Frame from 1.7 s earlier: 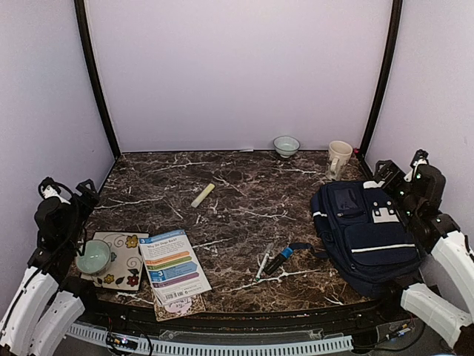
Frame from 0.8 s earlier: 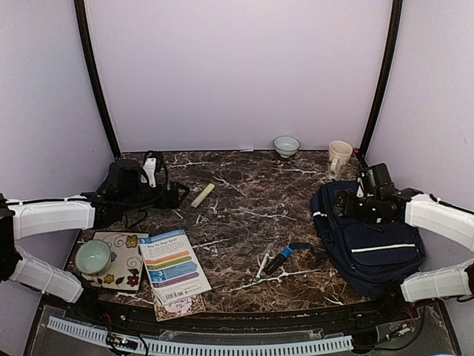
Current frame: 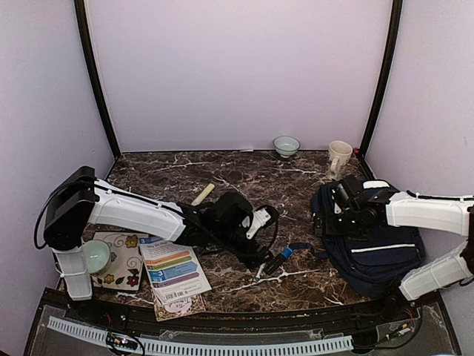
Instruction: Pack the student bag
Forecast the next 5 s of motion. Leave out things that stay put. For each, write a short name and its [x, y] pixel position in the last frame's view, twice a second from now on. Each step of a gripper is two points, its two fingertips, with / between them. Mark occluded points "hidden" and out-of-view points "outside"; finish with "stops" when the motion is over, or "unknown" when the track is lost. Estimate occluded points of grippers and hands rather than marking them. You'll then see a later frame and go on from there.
navy blue backpack: [367, 236] [367, 236] [367, 236] [367, 236] [367, 236] [367, 236] [367, 236] [366, 236] [355, 236] [342, 236] [337, 235]
black marker with blue cap: [278, 260] [279, 263] [265, 247] [243, 224] [215, 209] [210, 206] stops
white pen with green tip: [263, 264] hidden hidden hidden [204, 215] [199, 214] stops
left gripper: [267, 264]/[271, 255] [278, 279]/[283, 272] [263, 263]/[268, 258] [237, 237]/[243, 233] [210, 223]/[215, 220] [197, 226]/[202, 216] [187, 230]/[192, 217] [181, 233]/[186, 218] stops
right gripper: [315, 231]/[315, 216] [315, 232]/[315, 216] [314, 233]/[314, 216] [314, 233]/[314, 217] [312, 233]/[313, 217] [310, 234]/[310, 218] [312, 246]/[310, 230] [313, 254]/[310, 243] [298, 247]/[295, 240] [282, 241]/[277, 229] [285, 247]/[276, 231]

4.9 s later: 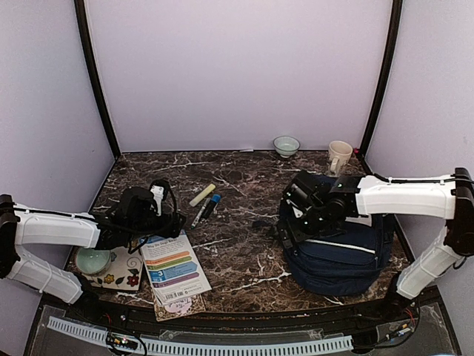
navy blue backpack: [337, 235] [337, 235] [334, 235] [316, 230] [306, 226] [304, 225] [304, 225] [304, 224] [300, 215] [294, 218] [289, 218]
left gripper: [180, 234]/[186, 219] [180, 234]/[186, 219] [180, 234]/[186, 219] [180, 233]/[187, 218] [191, 243]/[202, 227] [217, 261]/[229, 247] [247, 276]/[255, 266] [274, 287]/[279, 281] [258, 255]/[261, 249] [243, 248]/[246, 242] [249, 265]/[253, 256]
right gripper: [285, 245]/[276, 228] [287, 258]/[279, 246] [284, 268]/[278, 260] [254, 250]/[249, 242] [263, 232]/[259, 219] [291, 226]/[287, 210] [309, 231]/[307, 216] [324, 236]/[325, 222] [312, 240]/[314, 228] [301, 251]/[303, 237] [306, 250]/[305, 233]

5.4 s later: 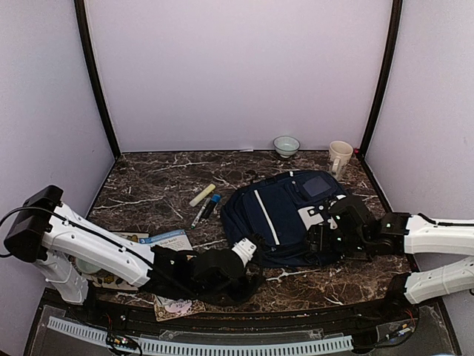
navy blue backpack: [287, 218] [287, 218] [287, 218] [289, 216] [291, 212] [291, 212] [290, 213] [286, 215] [282, 218] [276, 220] [274, 221]
left gripper: [258, 286]/[264, 278] [264, 298]/[267, 289] [259, 280]/[262, 272] [247, 261]/[250, 255] [234, 246]/[236, 240] [223, 250]/[228, 240] [214, 254]/[223, 240] [225, 270]/[234, 255] [247, 282]/[251, 268] [256, 274]/[259, 265] [256, 267]/[258, 263]
right gripper: [310, 249]/[310, 231] [303, 258]/[304, 240] [296, 247]/[296, 236] [289, 250]/[286, 242] [281, 264]/[278, 257] [281, 265]/[278, 258] [279, 262]/[276, 256] [275, 257]/[272, 251] [276, 257]/[273, 251] [268, 258]/[265, 252] [263, 260]/[261, 255]

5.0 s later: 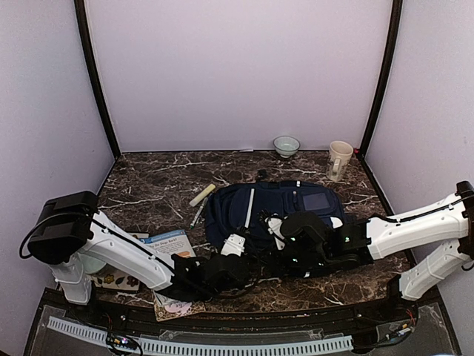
left gripper: [256, 267]/[258, 263] [253, 270]/[255, 266] [252, 278]/[254, 273] [249, 279]/[252, 275] [233, 275]/[236, 271] [237, 279]/[240, 273] [245, 284]/[249, 277] [248, 280]/[251, 274] [249, 280]/[252, 274] [248, 280]/[250, 275] [235, 276]/[237, 271]
right gripper: [263, 260]/[261, 255] [263, 262]/[261, 256] [272, 268]/[270, 263] [273, 270]/[271, 265] [271, 269]/[269, 264] [273, 269]/[271, 264] stops

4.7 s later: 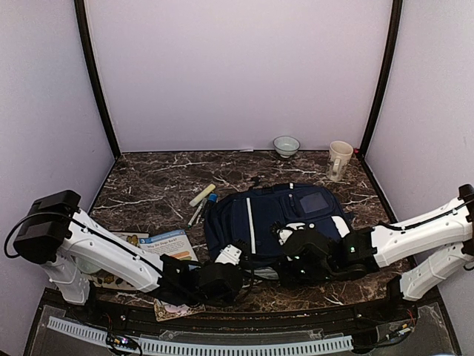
navy blue backpack: [276, 229] [277, 231] [279, 236] [282, 241] [284, 241] [284, 241] [284, 241] [285, 242] [292, 244] [300, 247] [303, 248]
left gripper: [245, 280]/[247, 274] [228, 273]/[230, 269] [234, 279]/[236, 275] [244, 288]/[246, 283] [244, 289]/[247, 284] [244, 288]/[246, 284] [237, 286]/[239, 281] [232, 279]/[233, 275] [243, 283]/[245, 279] [256, 289]/[259, 285] [261, 293]/[264, 289]
right gripper: [274, 269]/[272, 264] [278, 270]/[276, 265] [277, 269]/[274, 264] [283, 268]/[278, 262] [274, 304]/[266, 296] [266, 299]/[262, 290] [268, 298]/[264, 289] [269, 287]/[265, 281] [279, 285]/[275, 280] [289, 286]/[286, 281] [283, 298]/[279, 291]

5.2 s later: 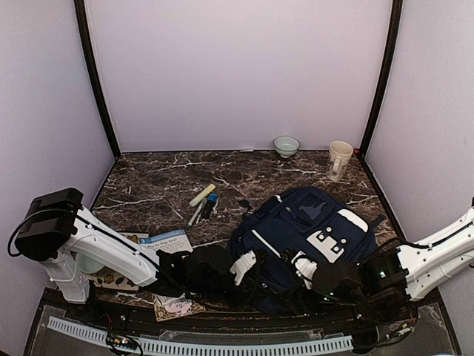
left gripper: [261, 293]/[264, 289] [261, 292]/[263, 288] [250, 280]/[251, 276] [248, 283]/[250, 278] [253, 294]/[255, 289] [253, 294]/[255, 289] [251, 294]/[253, 289] [249, 293]/[251, 288] [250, 290]/[252, 286] [242, 277]/[245, 272] [239, 272]/[241, 268]
right gripper: [281, 303]/[277, 295] [284, 296]/[281, 291] [291, 289]/[289, 283] [285, 292]/[282, 286] [271, 303]/[266, 297] [269, 313]/[262, 306] [272, 305]/[267, 298] [275, 302]/[270, 295] [274, 297]/[271, 292] [281, 293]/[278, 288] [280, 288]/[277, 283]

